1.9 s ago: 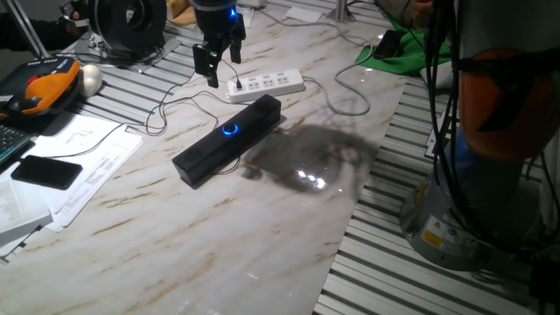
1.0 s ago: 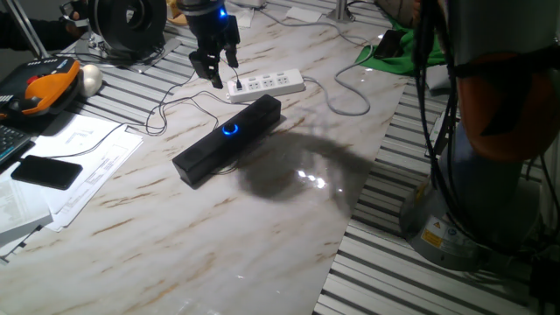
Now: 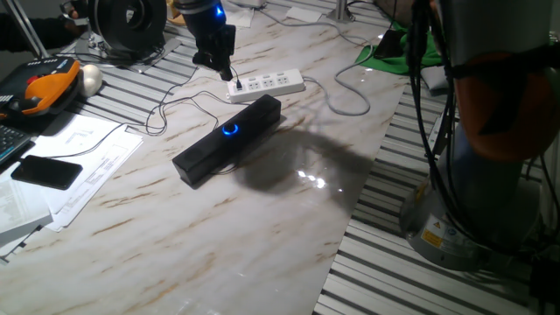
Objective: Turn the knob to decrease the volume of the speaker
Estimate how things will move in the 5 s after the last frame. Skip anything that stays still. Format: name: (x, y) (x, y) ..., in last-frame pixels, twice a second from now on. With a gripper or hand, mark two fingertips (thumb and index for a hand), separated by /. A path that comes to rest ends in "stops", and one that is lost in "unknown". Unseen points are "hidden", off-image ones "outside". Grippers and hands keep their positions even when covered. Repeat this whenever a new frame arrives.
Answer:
black bar speaker with knob: (227, 140) (227, 140) (227, 140) (227, 140) (227, 140) (231, 134) (235, 127) (239, 120) stops
human hand: outside outside outside (370, 6)/(367, 25) (295, 66)/(300, 92) (280, 87)/(282, 113) (284, 96)/(281, 119) (289, 104)/(280, 125) (288, 107)/(280, 126) (287, 111)/(277, 131) (285, 115)/(275, 134)
gripper: (228, 77)/(228, 77) (228, 78)/(228, 78) (228, 77)/(228, 77) (222, 82)/(227, 80) (211, 96)/(231, 90) (210, 106)/(231, 103) (213, 109)/(234, 108) (217, 109)/(236, 109) (221, 105)/(240, 105) (223, 107)/(242, 107) (224, 109)/(243, 109)

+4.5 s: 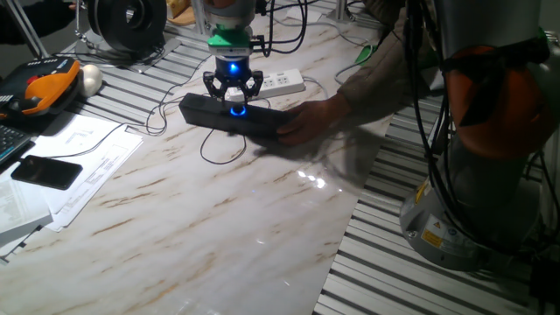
gripper: (223, 107)/(242, 107) (224, 109)/(243, 109) (224, 112)/(243, 111) (227, 112)/(239, 112) (227, 113)/(238, 112) (226, 114)/(236, 112) (226, 114)/(235, 111) stops

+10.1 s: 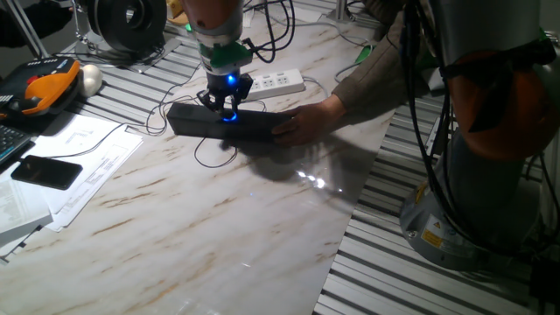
gripper: (222, 116)/(233, 112) (219, 116)/(236, 112) (222, 117)/(233, 114) (222, 117)/(232, 114) (222, 118)/(232, 114) (222, 118)/(231, 114) (222, 118)/(231, 113) (223, 119)/(231, 113) (223, 119)/(230, 112) (220, 116)/(231, 107) (213, 110)/(223, 102)

